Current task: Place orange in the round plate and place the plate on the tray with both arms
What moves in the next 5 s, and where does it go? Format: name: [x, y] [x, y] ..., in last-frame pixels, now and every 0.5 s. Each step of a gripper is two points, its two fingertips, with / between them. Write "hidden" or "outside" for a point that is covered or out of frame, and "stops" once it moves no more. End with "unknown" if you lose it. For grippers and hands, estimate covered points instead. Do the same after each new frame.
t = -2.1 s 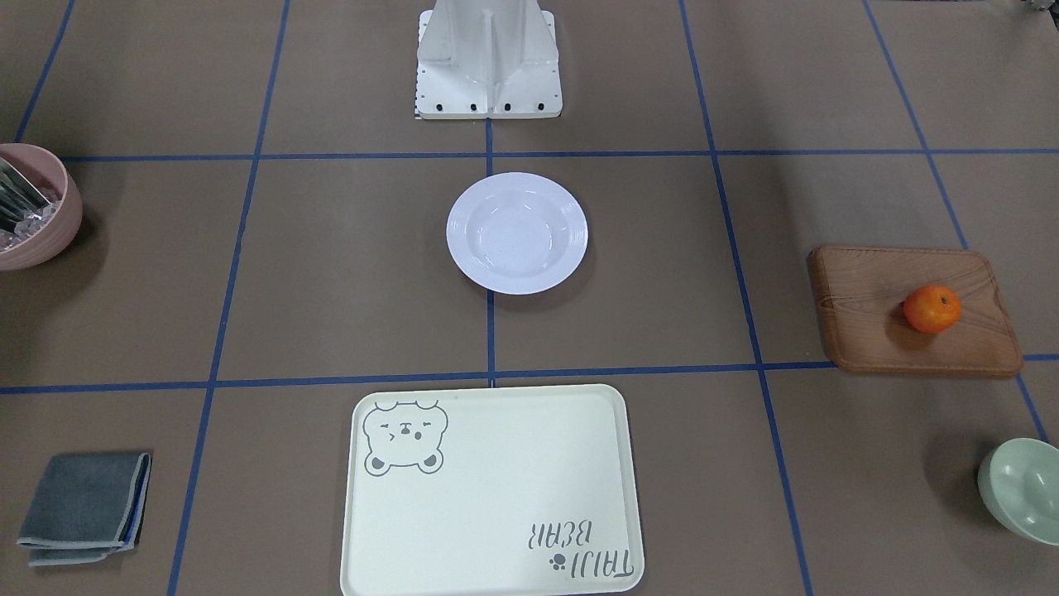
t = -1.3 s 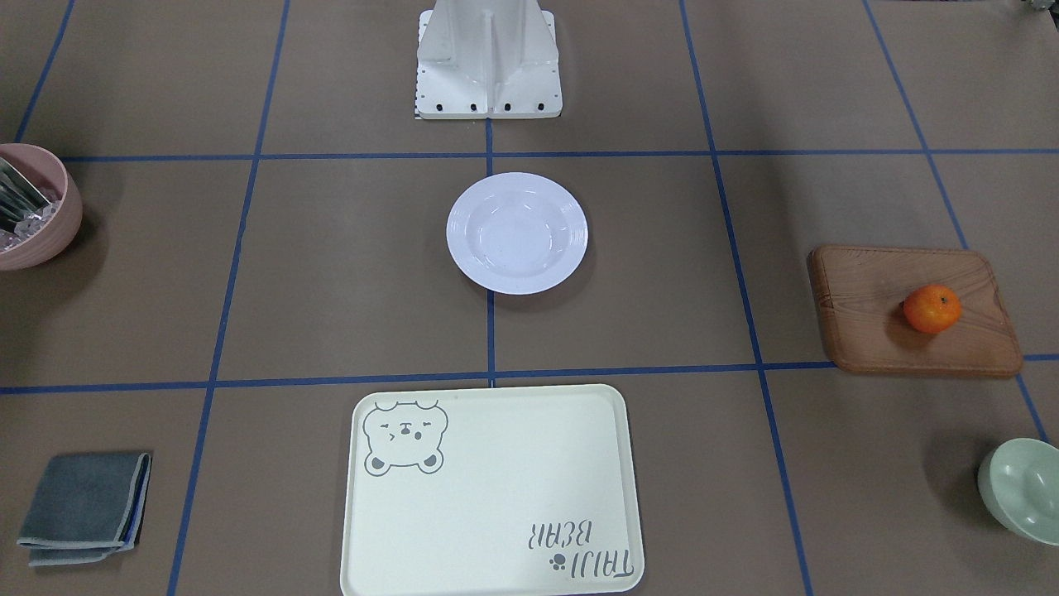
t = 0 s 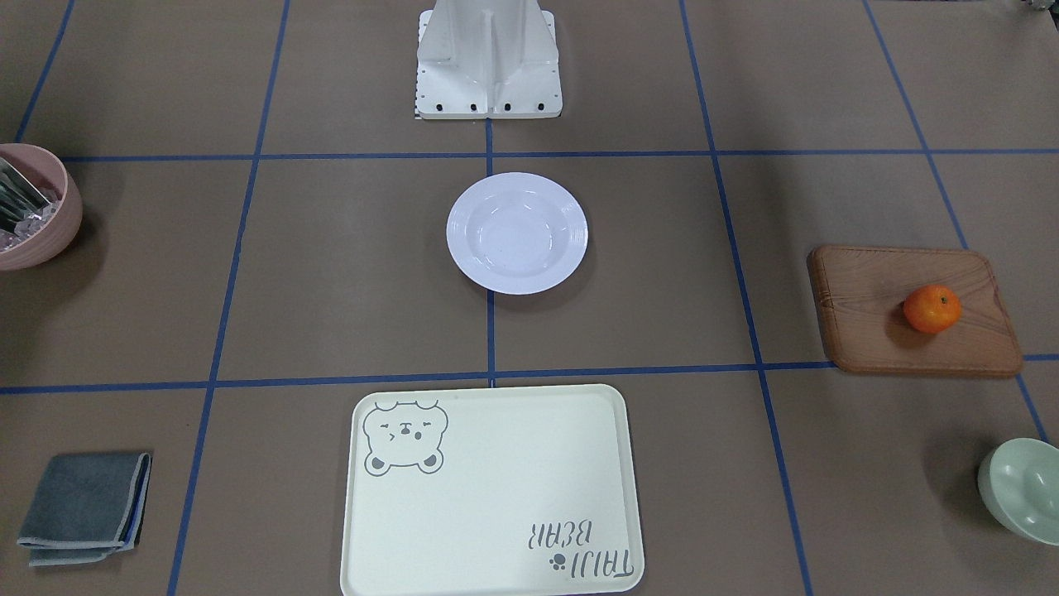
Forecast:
orange: [932, 308] [932, 308] [932, 308] [932, 308] [932, 308] [907, 305] [874, 302] [792, 286] [659, 258] [525, 230] [517, 231]
robot's left gripper: outside outside outside/[1005, 276] [978, 289]/[924, 292] [968, 299]/[913, 302] [953, 304]/[901, 306] [916, 294]/[873, 297] [763, 272]/[718, 281] [585, 213]/[543, 224] [535, 216]/[494, 227] [539, 223]/[499, 235]

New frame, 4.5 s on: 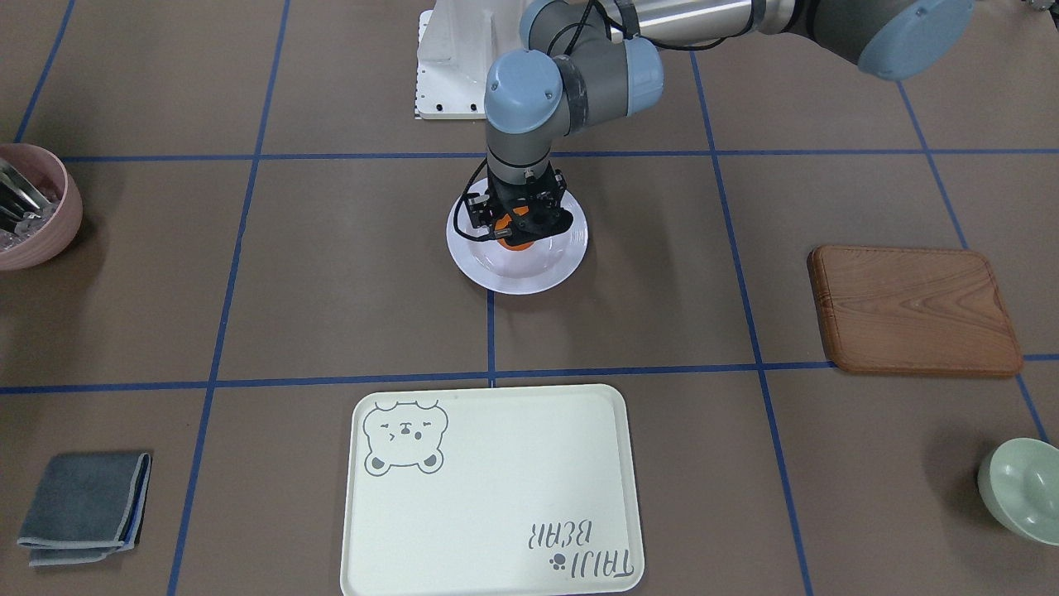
robot's left gripper: [535, 217]/[494, 228] [540, 223]/[499, 235] [550, 222]/[497, 234] [627, 234]/[567, 245] [714, 267]/[652, 282] [760, 276]/[698, 295] [770, 279]/[709, 300] stops
robot's right gripper: outside outside outside [112, 284]/[65, 294] [308, 276]/[279, 284] [396, 237]/[368, 247] [454, 224]/[426, 235] [467, 233]/[439, 242] [482, 236]/[452, 245] [494, 237]/[464, 246] [505, 235]/[476, 244]

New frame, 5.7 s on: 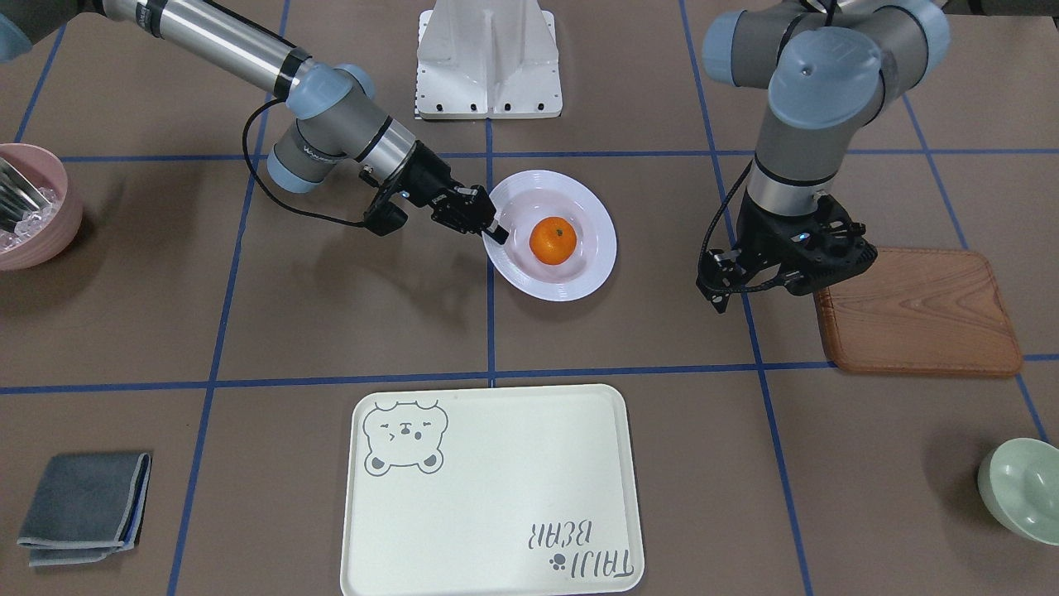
orange: [553, 240] [538, 336] [523, 431] [513, 485] [504, 509] stops
white round plate: [549, 235] [533, 322] [517, 409] [507, 460] [499, 486] stops
robot's left gripper: [782, 284]/[721, 307] [853, 294]/[790, 320] [895, 303]/[830, 329] [906, 306]/[841, 332] [908, 306]/[843, 332] [917, 304]/[852, 330] [1010, 289]/[936, 303] outside outside outside outside
robot's right gripper: [507, 240]/[501, 243] [502, 270]/[501, 271] [457, 383]/[456, 382] [451, 459]/[450, 458] [444, 465]/[438, 462] [344, 429]/[301, 419] [92, 382]/[22, 380] outside outside outside outside

